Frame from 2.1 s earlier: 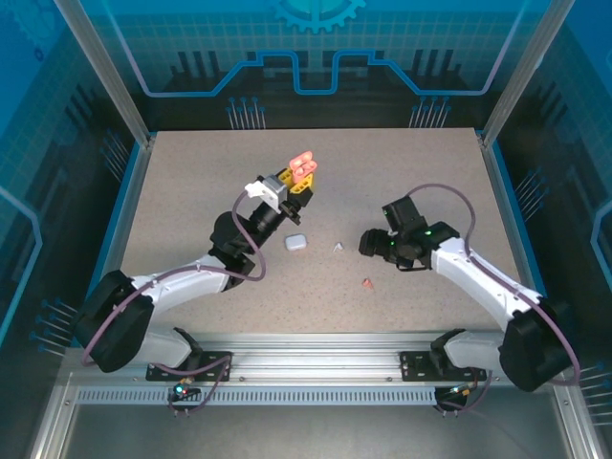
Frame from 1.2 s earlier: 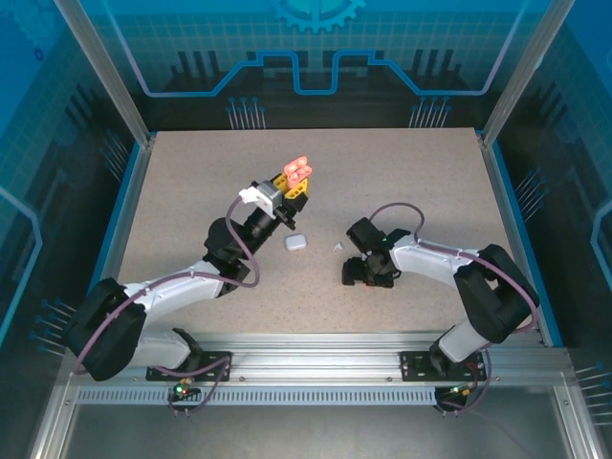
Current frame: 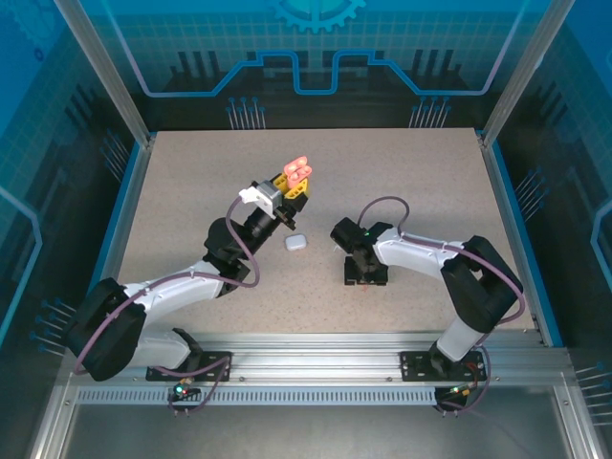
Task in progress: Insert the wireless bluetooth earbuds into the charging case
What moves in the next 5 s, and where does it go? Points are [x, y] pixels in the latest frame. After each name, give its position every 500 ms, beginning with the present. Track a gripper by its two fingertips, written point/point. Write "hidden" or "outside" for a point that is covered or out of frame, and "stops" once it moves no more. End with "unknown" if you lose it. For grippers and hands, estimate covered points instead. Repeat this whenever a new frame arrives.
pink charging case: [297, 171] [297, 171] [297, 171] [297, 171] [298, 172] [303, 170] [313, 169] [322, 168] stops
pink earbud: [366, 285] [366, 285] [366, 285] [365, 285] hidden hidden hidden hidden [339, 154] [338, 155] [335, 158]
robot's left gripper: [299, 174]/[305, 179] [299, 174]/[305, 179] [299, 174]/[305, 179] [299, 174]/[305, 179] [299, 175]/[306, 180] [304, 172]/[310, 178] [316, 172]/[322, 179] [324, 172]/[330, 178] [326, 169]/[332, 175] stops
robot's right gripper: [354, 280]/[373, 281] [357, 282]/[372, 282] [358, 282]/[370, 282] [359, 282]/[367, 282] [365, 274]/[373, 274] [368, 204]/[376, 205] [358, 148]/[367, 147] [350, 140]/[358, 137] [341, 152]/[350, 148] [337, 156]/[345, 152] [336, 158]/[344, 154]

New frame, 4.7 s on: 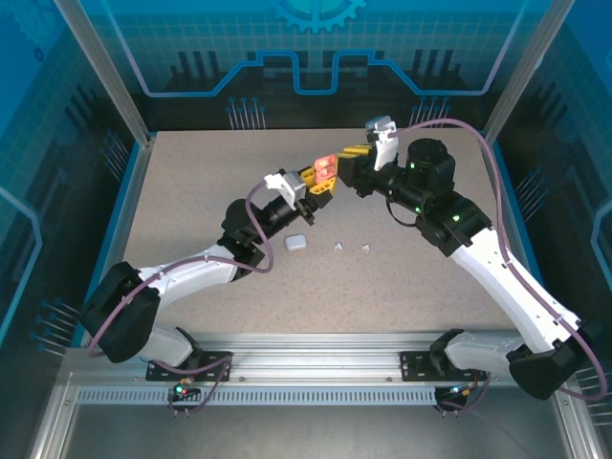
robot's right gripper: [337, 156]/[345, 152] [335, 160]/[343, 155] [334, 162]/[341, 157] [332, 164]/[340, 158] [330, 166]/[341, 157] [330, 164]/[344, 154] [331, 162]/[348, 150] [333, 160]/[350, 150] [340, 151]/[355, 144] [352, 140]/[361, 139] [345, 152]/[353, 151]

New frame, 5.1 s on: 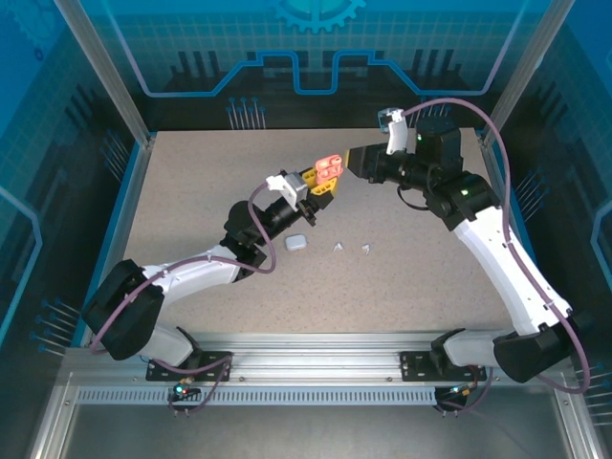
robot's right gripper: [347, 154]/[355, 153] [346, 153]/[355, 152] [338, 160]/[346, 158] [347, 167]/[356, 165] [348, 153]/[357, 151] [348, 151]/[357, 151] [343, 154]/[352, 153] [355, 151]/[365, 150] [340, 159]/[350, 157] [341, 159]/[354, 156] [331, 160]/[344, 156]

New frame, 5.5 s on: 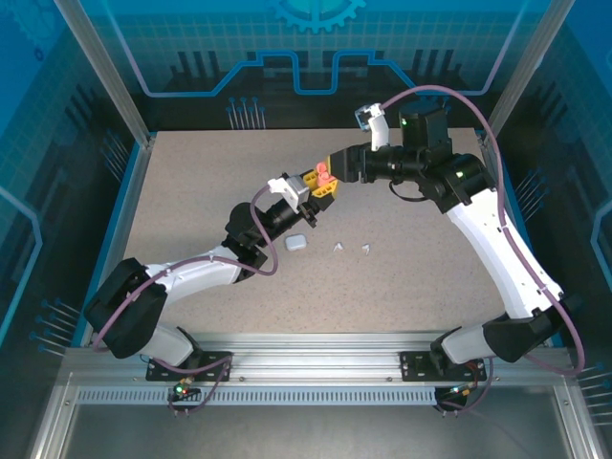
pink charging case: [329, 172] [330, 174] [330, 175] [327, 177] [321, 185] [314, 189] [314, 190] [314, 189] stops
pink earbud: hidden hidden [349, 193] [370, 212] [374, 216] [374, 216] [374, 216] [359, 217] [354, 216] stops
robot's left gripper: [331, 174]/[336, 181] [331, 175]/[336, 181] [332, 175]/[337, 182] [329, 179]/[334, 185] [321, 189]/[327, 195] [316, 194]/[321, 200] [315, 194]/[320, 199] [315, 193]/[321, 198] stops
robot's right gripper: [327, 162]/[340, 159] [323, 170]/[334, 166] [334, 165]/[348, 161] [360, 182]/[378, 185] [375, 191]/[392, 198] [365, 196]/[381, 201] [365, 206]/[381, 211] [342, 211]/[358, 216] [343, 192]/[358, 196] [356, 208]/[370, 209] [368, 227]/[382, 229]

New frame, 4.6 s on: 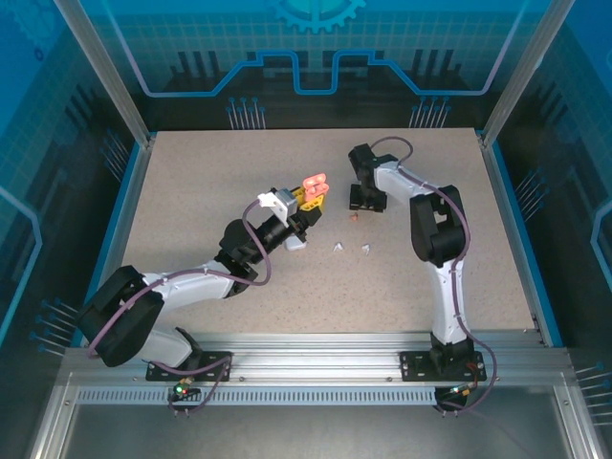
robot's right gripper: [358, 209]/[372, 210] [369, 230]/[384, 232] [345, 205]/[360, 207] [342, 211]/[356, 214] [347, 223]/[362, 226] [345, 221]/[361, 225] [347, 224]/[362, 229] [349, 225]/[360, 229] [350, 225]/[356, 228] [353, 212]/[359, 214] [367, 182]/[374, 185]

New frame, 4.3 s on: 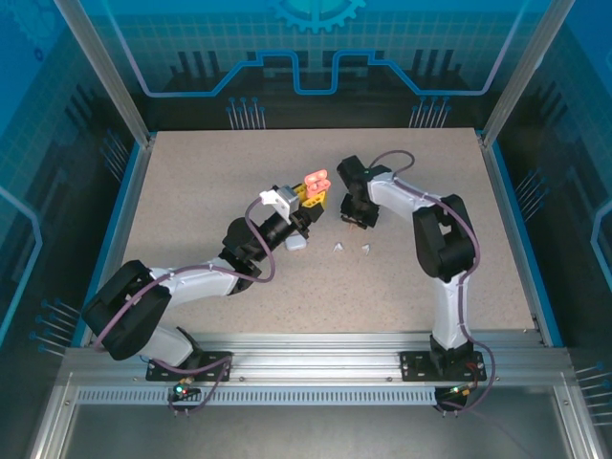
pink charging case: [317, 183] [321, 180] [326, 178] [331, 176] stops
pink earbud: [351, 224] hidden hidden hidden hidden hidden hidden hidden [347, 177] stops
robot's left gripper: [318, 187]/[324, 192] [319, 188]/[324, 193] [326, 186]/[331, 192] [332, 178]/[337, 185] [335, 176]/[341, 183] stops
robot's right gripper: [352, 222]/[358, 224] [360, 198]/[366, 200] [378, 159]/[386, 161] [364, 154]/[372, 156] [350, 158]/[358, 159] [346, 165]/[354, 167] [341, 167]/[349, 167] [339, 166]/[353, 166] [332, 153]/[350, 155] [359, 145]/[378, 151] [366, 177]/[377, 180]

